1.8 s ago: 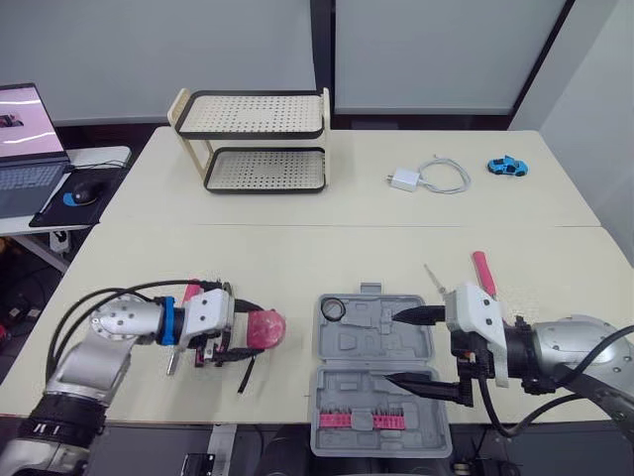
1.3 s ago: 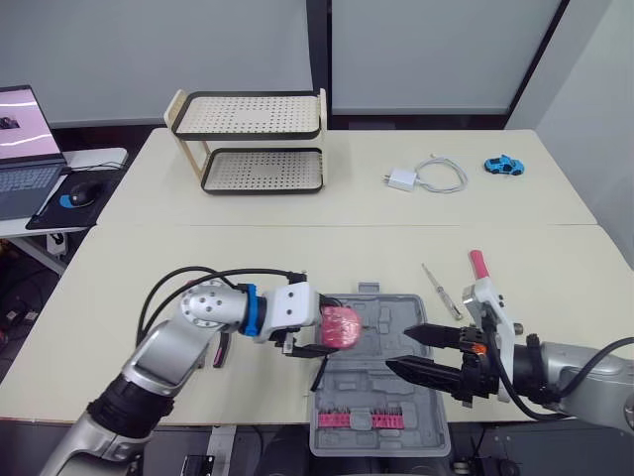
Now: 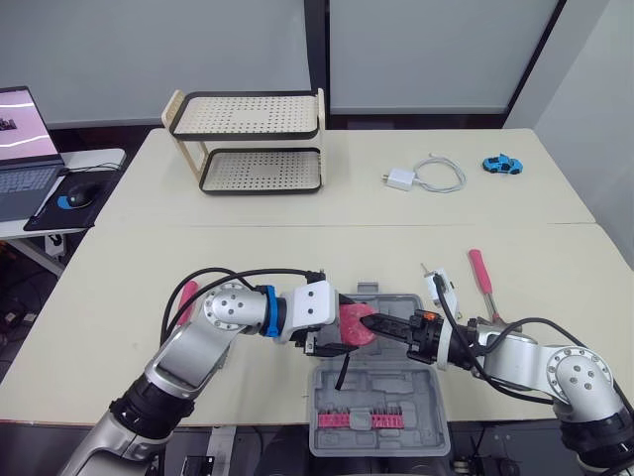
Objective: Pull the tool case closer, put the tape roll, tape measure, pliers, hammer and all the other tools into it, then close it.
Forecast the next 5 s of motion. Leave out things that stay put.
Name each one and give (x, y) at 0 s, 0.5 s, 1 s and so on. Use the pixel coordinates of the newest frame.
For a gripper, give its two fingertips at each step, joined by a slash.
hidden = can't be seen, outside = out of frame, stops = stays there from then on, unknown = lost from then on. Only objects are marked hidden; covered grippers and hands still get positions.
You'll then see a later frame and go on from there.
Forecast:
pink tape measure: (358, 324) (411, 342) (461, 363) (470, 378) (471, 381) (473, 381) (475, 381) (477, 382) (477, 382) (477, 382) (462, 387)
left gripper: (359, 302)/(359, 347) (351, 321)/(346, 378) (353, 340)/(342, 406) (363, 349)/(350, 417) (364, 352)/(350, 420) (365, 351)/(352, 419) (361, 350)/(351, 418) (360, 351)/(352, 420) (364, 356)/(356, 428) stops
right gripper: (360, 319)/(363, 327) (413, 337)/(416, 345) (462, 357)/(463, 365) (470, 372)/(470, 380) (471, 375)/(471, 383) (471, 376)/(472, 384) (479, 362)/(483, 396) (485, 352)/(491, 407) (479, 356)/(489, 410) (475, 357)/(485, 408) (474, 366)/(480, 401)

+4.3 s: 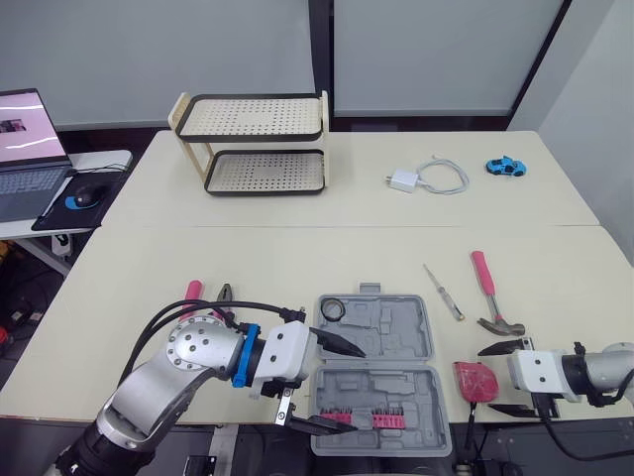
pink tape measure: (477, 382) (469, 384) (459, 388) (459, 388) (459, 388) (459, 388) (459, 388) (462, 385) (472, 377) (482, 369) (483, 368)
right gripper: (477, 354)/(487, 406) (474, 362)/(482, 405) (484, 372)/(489, 394) (502, 376)/(504, 390) (486, 364)/(482, 415) (463, 369)/(459, 420) (460, 369)/(458, 416) (459, 368)/(463, 412) (463, 361)/(480, 399) (468, 354)/(497, 387) (472, 349)/(495, 391)

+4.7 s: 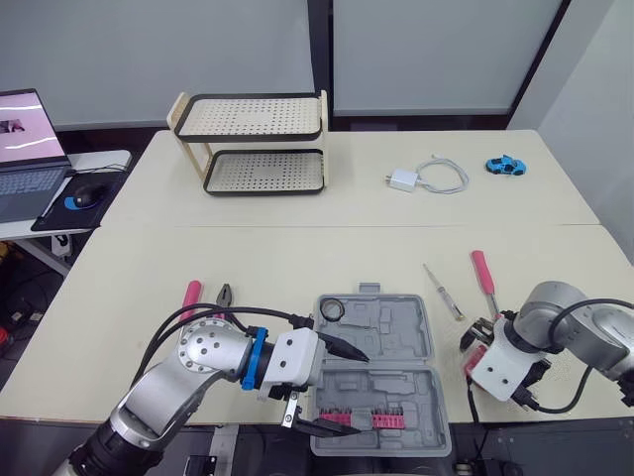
pink tape measure: (483, 368) (483, 368) (483, 368) (483, 368) (485, 369) (490, 378) (490, 388) (478, 389) (474, 387) (474, 387) (480, 397)
left gripper: (371, 360)/(362, 431) (373, 353)/(365, 422) (375, 347)/(369, 415) (375, 348)/(369, 415) (375, 347)/(369, 415) (374, 348)/(367, 416) (373, 351)/(363, 420) (371, 356)/(361, 424) (367, 362)/(354, 431) stops
right gripper: (461, 347)/(505, 388) (479, 350)/(489, 393) (495, 353)/(474, 395) (500, 356)/(476, 392) (496, 355)/(475, 392) (491, 359)/(481, 400) (483, 365)/(487, 409) (470, 366)/(478, 410) (460, 364)/(472, 414) (468, 358)/(479, 410) (474, 358)/(486, 412)

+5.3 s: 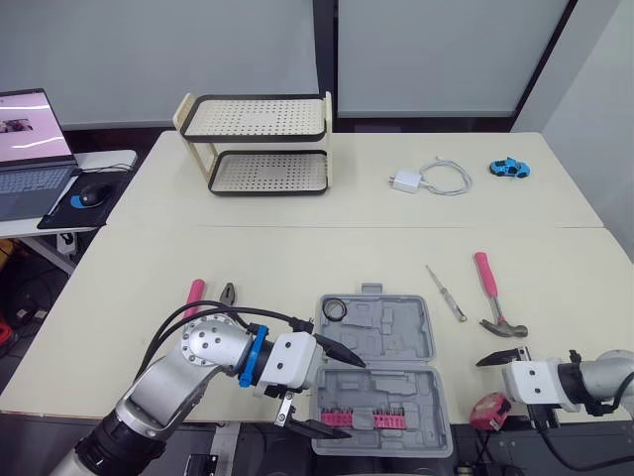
pink tape measure: (490, 412) (465, 386) (466, 386) (466, 386) (466, 386) (471, 380) (483, 345) (432, 316) (415, 313) (407, 314) (404, 314)
left gripper: (367, 367)/(352, 436) (366, 369)/(352, 439) (366, 367)/(352, 436) (365, 368)/(351, 438) (365, 369)/(351, 440) (362, 363)/(349, 433) (347, 330)/(343, 391) (334, 302)/(337, 355) (335, 300)/(338, 353) (340, 300)/(343, 354) (344, 300)/(346, 354)
right gripper: (475, 365)/(490, 418) (477, 364)/(485, 417) (471, 355)/(479, 409) (467, 359)/(475, 409) (463, 363)/(470, 409) (465, 359)/(472, 402) (476, 322)/(481, 366) (428, 296)/(432, 335) (412, 296)/(416, 330) (404, 297)/(410, 331) (401, 298)/(407, 331)

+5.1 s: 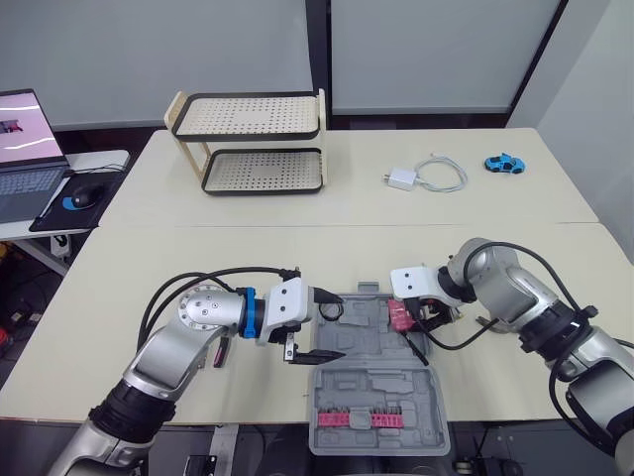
left gripper: (344, 300)/(347, 354) (347, 303)/(349, 358) (349, 304)/(351, 359) (349, 303)/(351, 358) (350, 302)/(352, 356) (346, 301)/(348, 355) (247, 308)/(263, 349) (107, 328)/(139, 354) (111, 342)/(144, 366) (115, 356)/(149, 378) (149, 343)/(186, 356)
right gripper: (401, 298)/(407, 331) (402, 296)/(406, 326) (403, 297)/(406, 323) (406, 300)/(406, 320) (408, 302)/(405, 317) (404, 301)/(401, 315) (459, 301)/(452, 324) (557, 311)/(543, 348) (555, 303)/(541, 345) (554, 296)/(540, 343) (501, 289)/(495, 342)

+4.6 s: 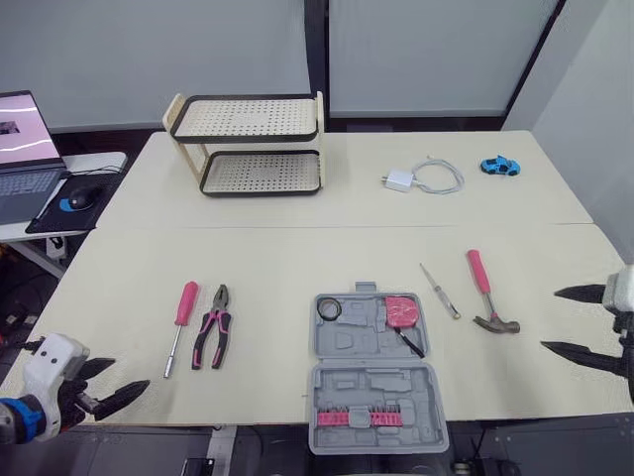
pink and black pliers: (216, 326) (219, 325) (222, 323) (222, 323) (223, 323) (224, 321) (248, 300) (304, 286) (343, 312) (345, 315) (346, 317)
left gripper: (116, 360)/(151, 381) (161, 337)/(199, 347) (206, 313)/(248, 313) (209, 315)/(243, 315) (213, 316)/(239, 316) (217, 315)/(239, 317) (243, 291)/(263, 300) (306, 273)/(316, 295) (348, 298)/(349, 324) (350, 301)/(351, 327) (351, 303)/(352, 329)
right gripper: (554, 294)/(540, 342) (482, 288)/(478, 342) (410, 282)/(417, 341) (404, 280)/(411, 340) (398, 278)/(404, 338) (397, 274)/(400, 334) (411, 268)/(408, 326) (447, 271)/(439, 329) (456, 286)/(444, 342) (398, 292)/(387, 343) (370, 300)/(363, 335)

